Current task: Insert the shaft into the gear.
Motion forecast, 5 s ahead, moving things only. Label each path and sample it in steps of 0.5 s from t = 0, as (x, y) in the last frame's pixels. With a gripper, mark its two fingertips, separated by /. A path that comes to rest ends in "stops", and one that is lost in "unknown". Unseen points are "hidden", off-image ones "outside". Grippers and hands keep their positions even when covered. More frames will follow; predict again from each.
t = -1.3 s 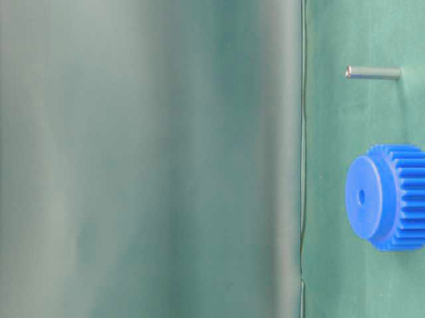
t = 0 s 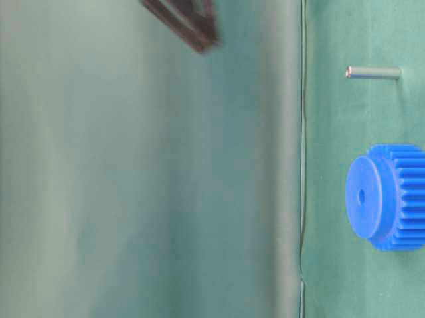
silver metal shaft: (373, 73) (373, 73) (373, 73) (348, 75) (316, 78) (291, 84) (282, 122) (298, 191) (327, 195) (358, 196) (376, 197)
black robot gripper: (216, 42)/(202, 50) (283, 59)/(263, 64) (350, 76)/(324, 77) (333, 83)/(314, 82) (297, 87)/(288, 86) (271, 95)/(265, 93) (261, 134)/(256, 133) (276, 202)/(271, 202) (305, 207)/(300, 206) (336, 209)/(330, 209) (354, 210)/(347, 210)

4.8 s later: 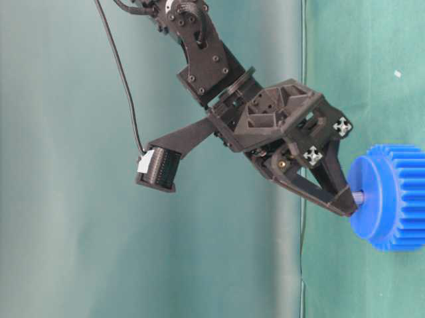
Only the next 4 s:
black robot gripper: (354, 211)/(347, 210) (358, 211)/(343, 209) (351, 215)/(317, 206) (292, 215)/(267, 206) outside outside outside outside outside

